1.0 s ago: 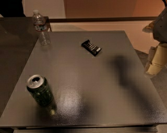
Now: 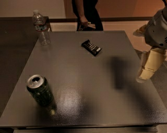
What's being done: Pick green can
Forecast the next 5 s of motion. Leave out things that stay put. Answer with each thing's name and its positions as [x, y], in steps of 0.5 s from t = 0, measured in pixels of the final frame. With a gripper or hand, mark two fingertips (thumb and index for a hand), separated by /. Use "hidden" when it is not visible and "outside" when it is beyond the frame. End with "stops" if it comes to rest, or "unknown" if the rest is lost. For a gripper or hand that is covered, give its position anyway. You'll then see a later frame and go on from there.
green soda can: [40, 91] [40, 91] [40, 91] [40, 91] [40, 91] [40, 91] [40, 91] [40, 91] [42, 85] [46, 70] [49, 51]
robot gripper: [140, 80]/[134, 34] [118, 85]/[113, 40] [95, 89]/[91, 47] [78, 92]/[76, 50] [62, 99]/[59, 55] [48, 111]/[45, 63] [37, 114]/[33, 71] [33, 102]/[31, 77] [34, 93]/[33, 72] [37, 76]/[38, 55] [40, 56]/[43, 34]
human hand: [87, 26]/[84, 29] [108, 29]/[106, 31] outside outside outside outside outside outside outside outside outside

